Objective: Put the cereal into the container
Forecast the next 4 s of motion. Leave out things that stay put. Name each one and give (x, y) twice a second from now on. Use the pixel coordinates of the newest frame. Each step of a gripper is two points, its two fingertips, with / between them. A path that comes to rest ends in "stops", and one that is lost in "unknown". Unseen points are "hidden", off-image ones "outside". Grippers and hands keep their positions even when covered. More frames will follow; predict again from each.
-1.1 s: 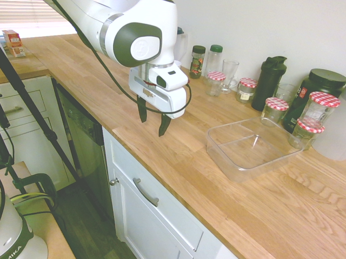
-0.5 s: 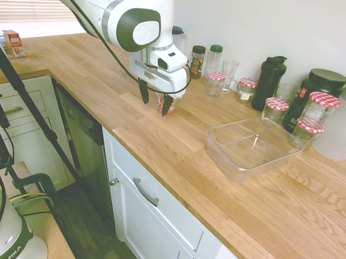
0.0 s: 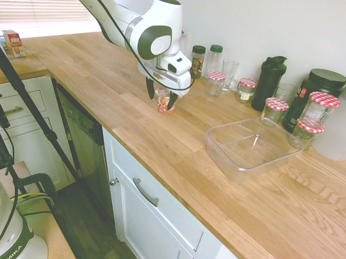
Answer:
small red and white cereal cup: (167, 102) (168, 100) (165, 97) (167, 96) (188, 95) (217, 93) (246, 92) (248, 140) (244, 147)
gripper: (170, 107)/(154, 97) (173, 104)/(157, 95) (173, 104)/(156, 97) (175, 101)/(158, 96) (176, 99)/(161, 94) (192, 84)/(178, 78) (258, 95)/(239, 85) (258, 147)/(241, 135) (254, 153)/(238, 141)

